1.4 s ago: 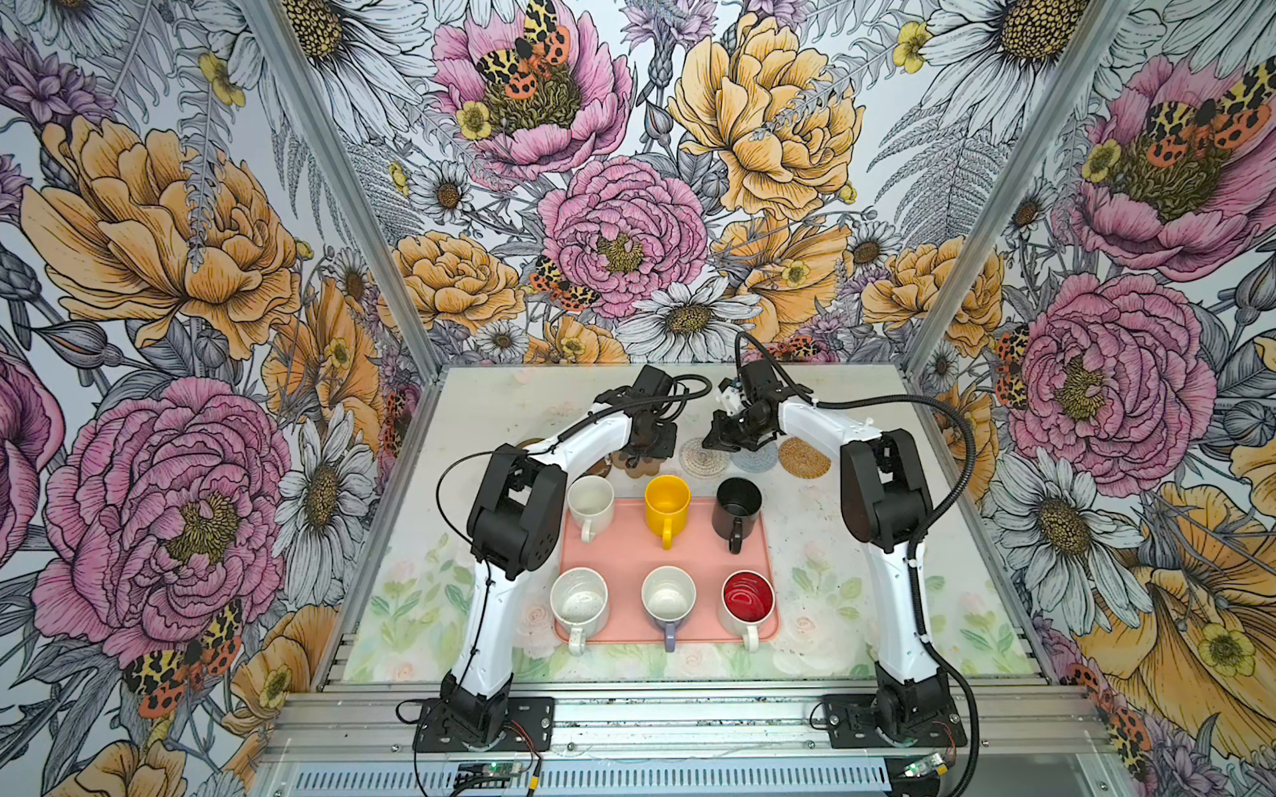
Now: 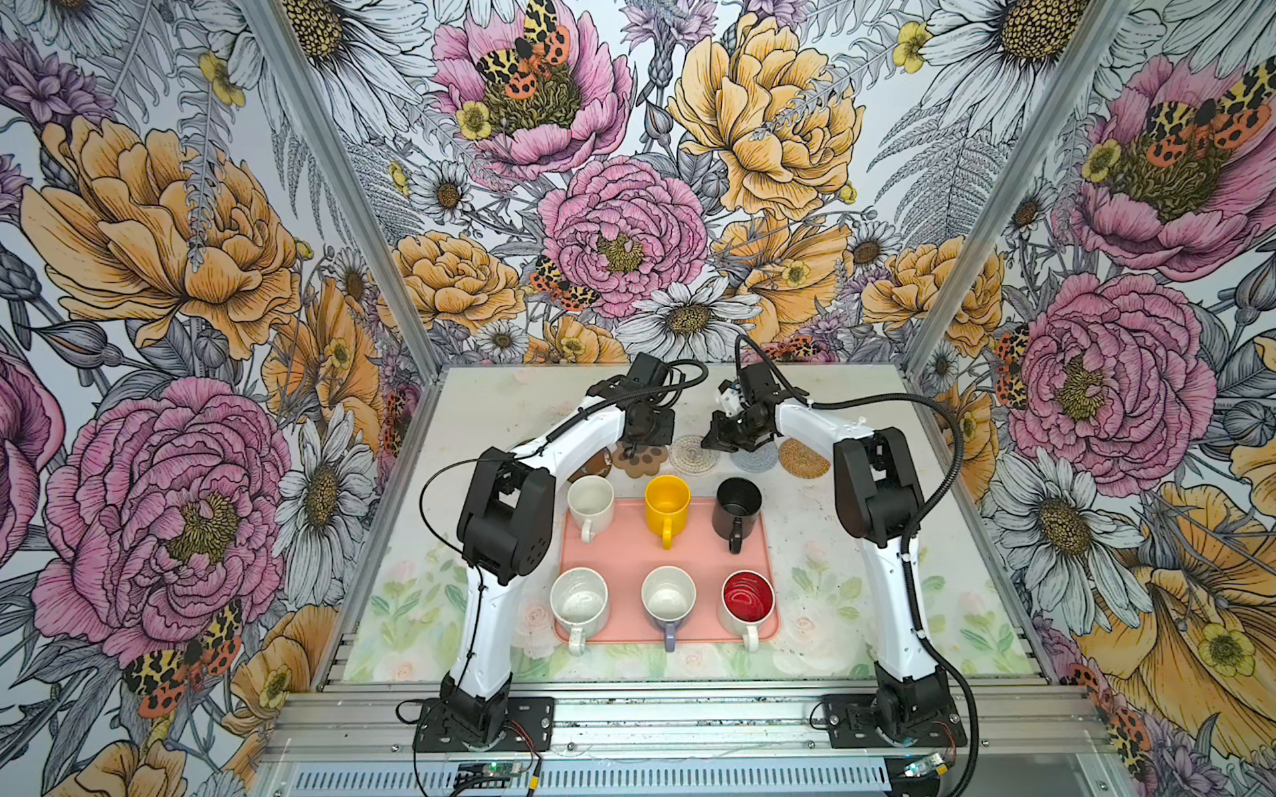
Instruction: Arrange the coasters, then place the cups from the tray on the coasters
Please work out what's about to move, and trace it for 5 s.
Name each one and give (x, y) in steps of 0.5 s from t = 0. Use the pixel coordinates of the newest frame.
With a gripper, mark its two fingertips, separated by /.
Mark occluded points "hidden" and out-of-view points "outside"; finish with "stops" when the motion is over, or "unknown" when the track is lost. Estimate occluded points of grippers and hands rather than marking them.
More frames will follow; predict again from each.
robot's right gripper: (704, 443)/(705, 443) (765, 437)/(766, 437) (793, 453)/(794, 454) (805, 455)/(806, 456) (800, 456)/(801, 457) (800, 456)/(800, 457) (800, 456)/(800, 457) (804, 462)/(805, 462) (806, 462)/(807, 463) (790, 459)/(791, 459) (782, 453)/(783, 454)

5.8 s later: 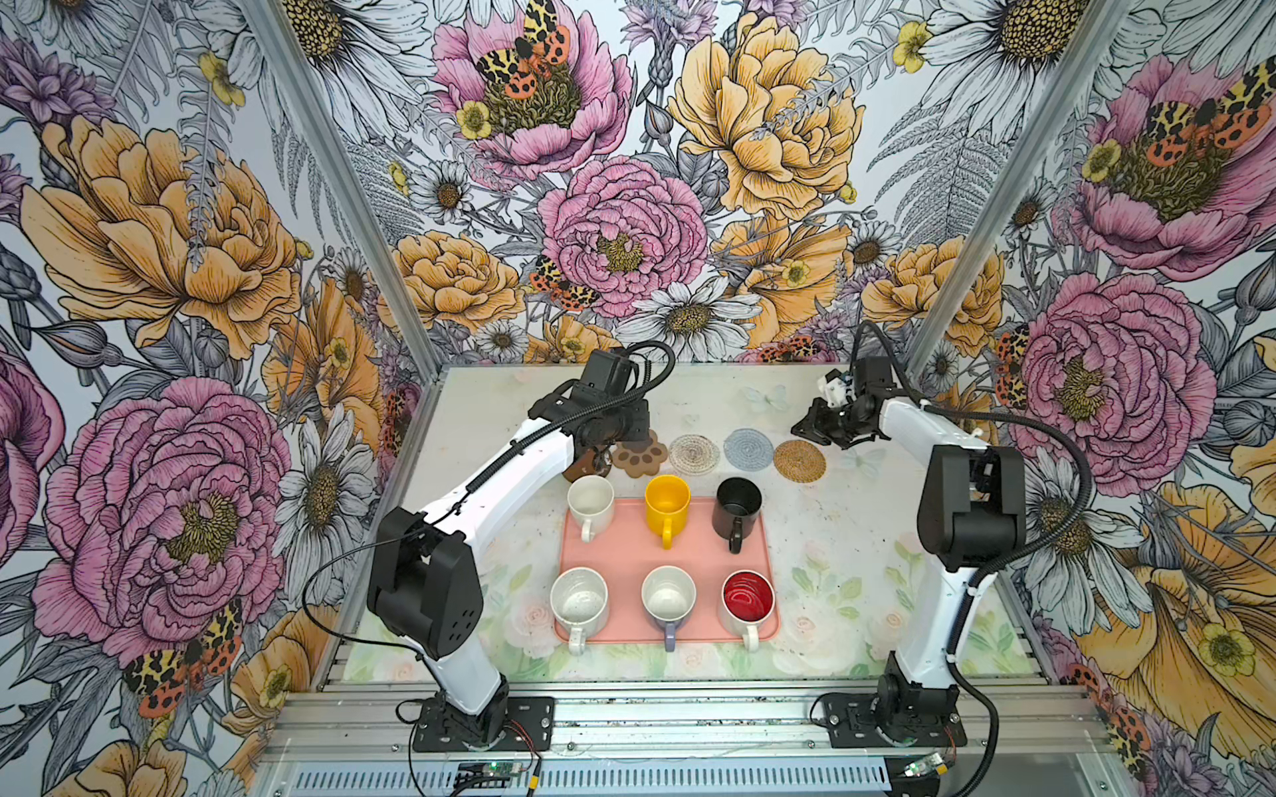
robot's left gripper: (633, 419)/(644, 419) (630, 421)/(642, 421) (626, 420)/(639, 420) (626, 420)/(639, 419) (624, 419)/(637, 419) (621, 419)/(635, 418) (606, 427)/(621, 426) (575, 450)/(602, 448) (560, 451)/(603, 447) stops
robot's right gripper: (794, 430)/(795, 431) (808, 458)/(809, 459) (806, 465)/(807, 466) (805, 461)/(806, 461) (799, 462)/(800, 462) (800, 457)/(802, 459) (799, 414)/(808, 417) (775, 465)/(798, 467) (742, 511)/(768, 510) (729, 526)/(757, 526) (722, 529)/(747, 530)

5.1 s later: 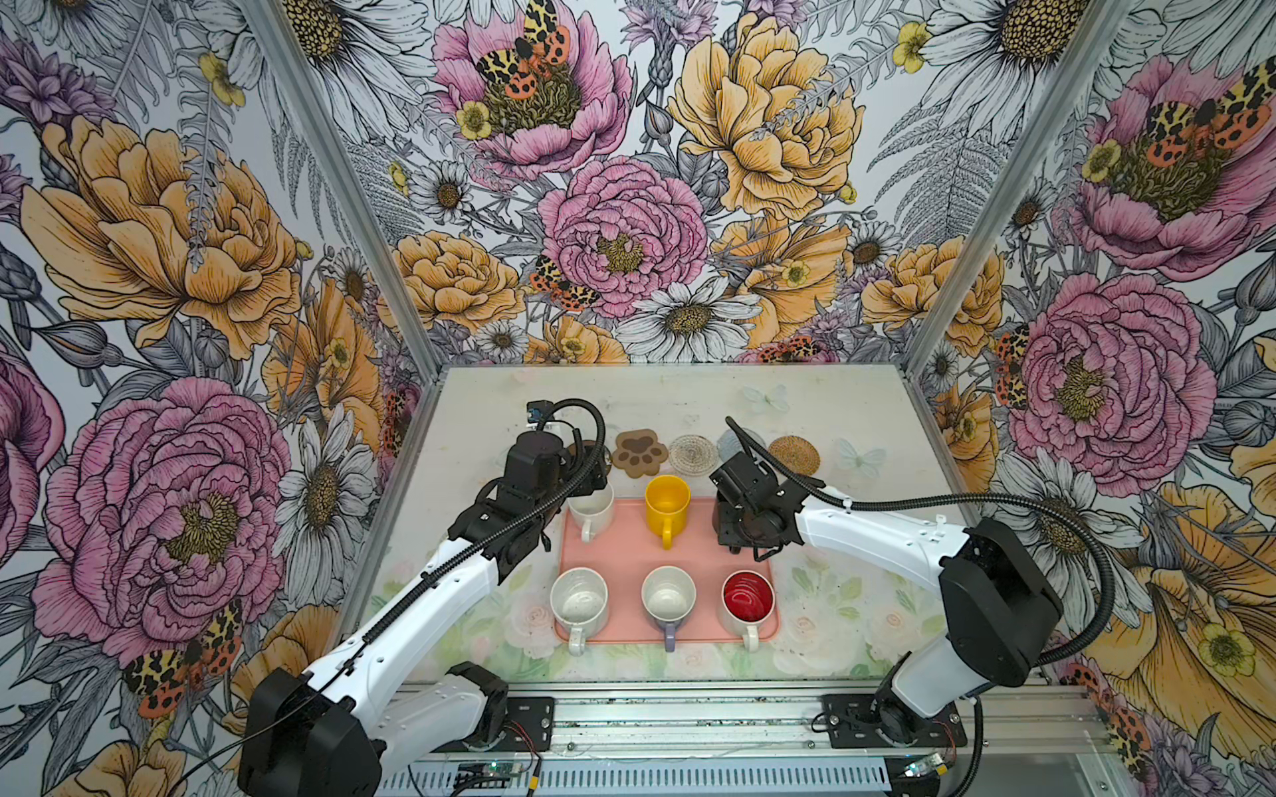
black mug: (736, 510) (736, 510) (736, 510) (736, 510) (736, 510) (733, 510) (732, 510) (734, 502) (741, 488) (763, 462) (785, 447)
robot's right gripper: (722, 530)/(746, 531) (726, 535)/(743, 536) (731, 537)/(739, 538) (731, 537)/(740, 538) (733, 537)/(742, 537) (731, 536)/(740, 536) (731, 536)/(739, 536) (733, 530)/(741, 530) (742, 510)/(751, 510) (762, 484)/(771, 484) (786, 468)/(794, 469)

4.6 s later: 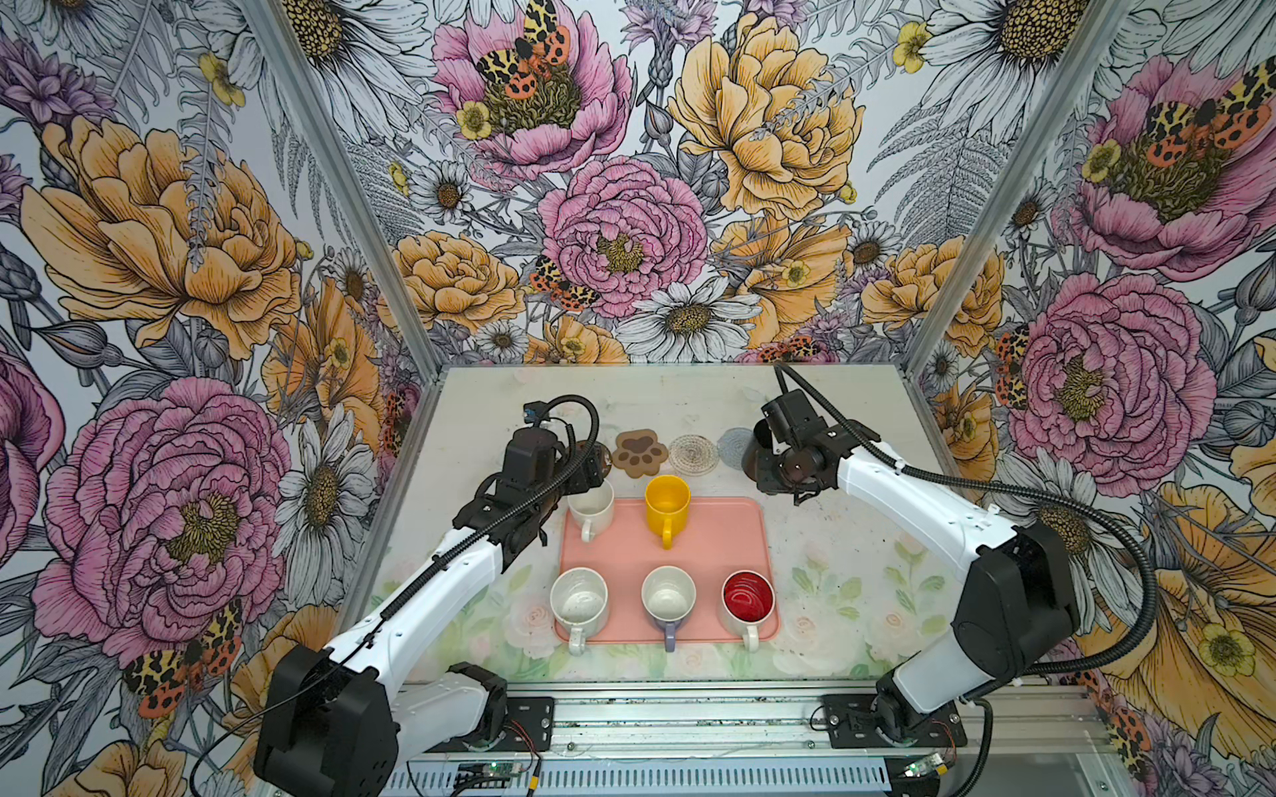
black mug: (768, 456) (790, 444) (795, 442) stops
robot's right gripper: (767, 478)/(775, 478) (788, 465)/(796, 466) (795, 463)/(803, 463) (798, 464)/(806, 464) (801, 462)/(809, 462) (800, 455)/(808, 455) (800, 460)/(808, 460) (799, 461)/(807, 461) (798, 462)/(806, 463) (796, 473)/(812, 474) (801, 445)/(826, 449)

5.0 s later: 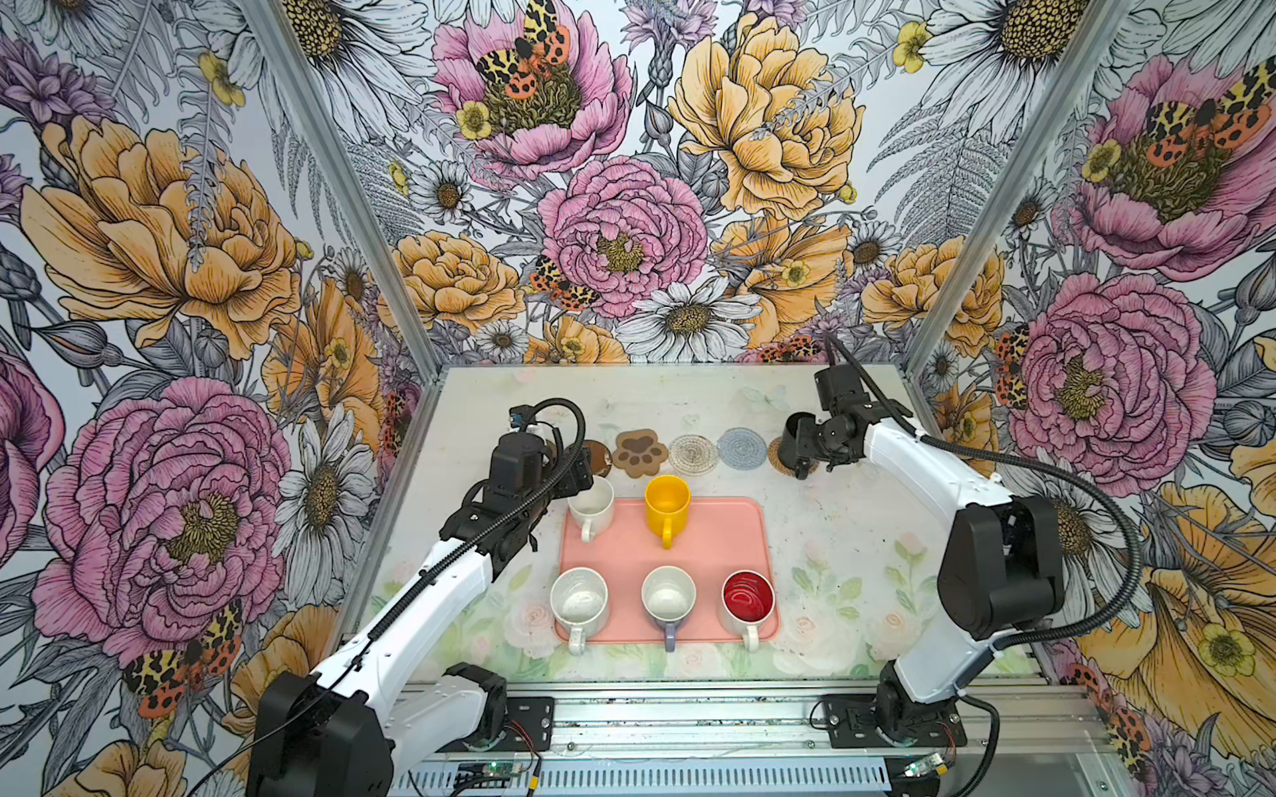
robot's left gripper: (544, 460)/(588, 452) (542, 466)/(587, 458) (528, 471)/(574, 461) (535, 474)/(582, 465) (537, 475)/(584, 467) (566, 484)/(609, 483) (567, 511)/(609, 511) (569, 524)/(612, 523) (566, 529)/(606, 526) (568, 535)/(601, 533) (573, 540)/(598, 539)
robot's right gripper: (801, 445)/(826, 449) (794, 413)/(821, 419) (764, 437)/(790, 445) (765, 442)/(790, 451) (769, 441)/(795, 452) (778, 441)/(807, 454) (776, 443)/(804, 457) (771, 442)/(798, 456) stops

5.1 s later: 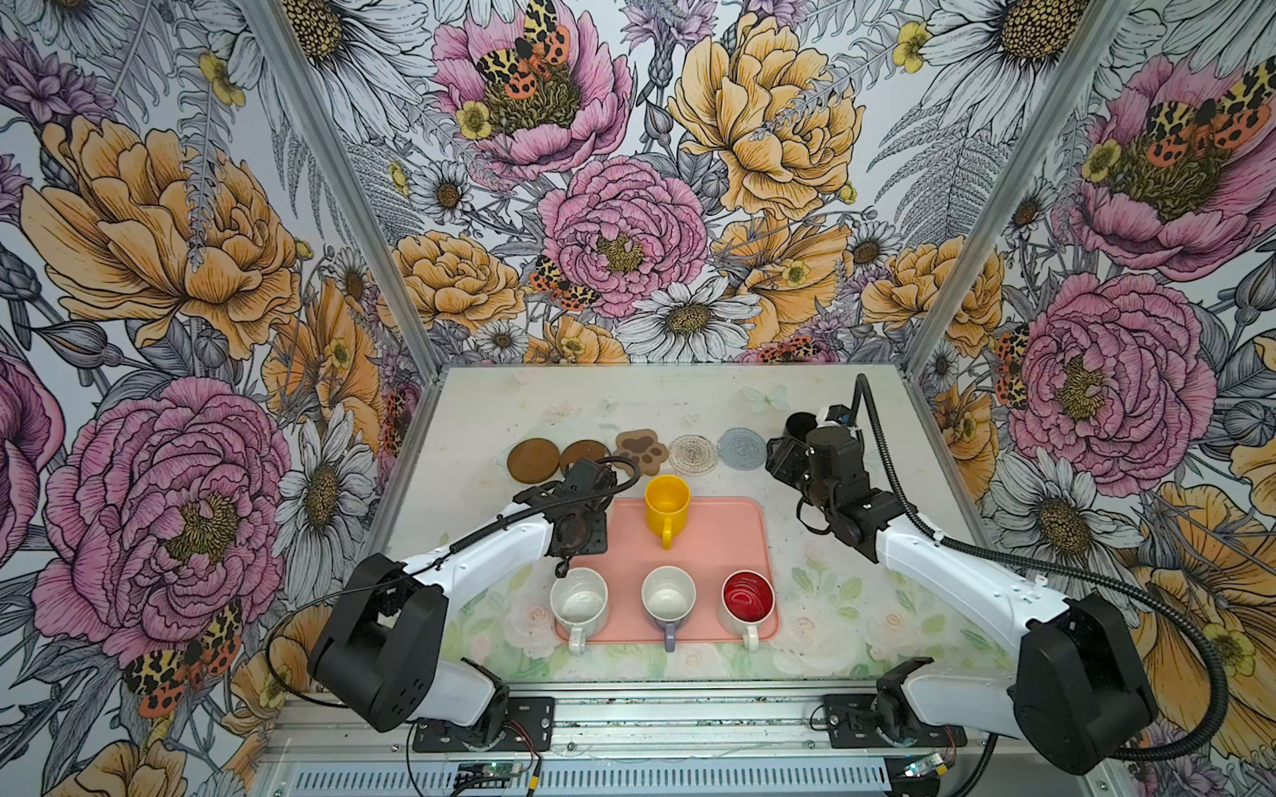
white mug: hidden hidden hidden hidden hidden (576, 456) (555, 438) (538, 432) stops
robot's left gripper: (573, 540)/(598, 539) (578, 536)/(599, 534) (586, 536)/(592, 535) (585, 535)/(591, 534) (588, 520)/(594, 519) (570, 494)/(576, 493) (545, 463)/(551, 462) (529, 466)/(534, 465) stops

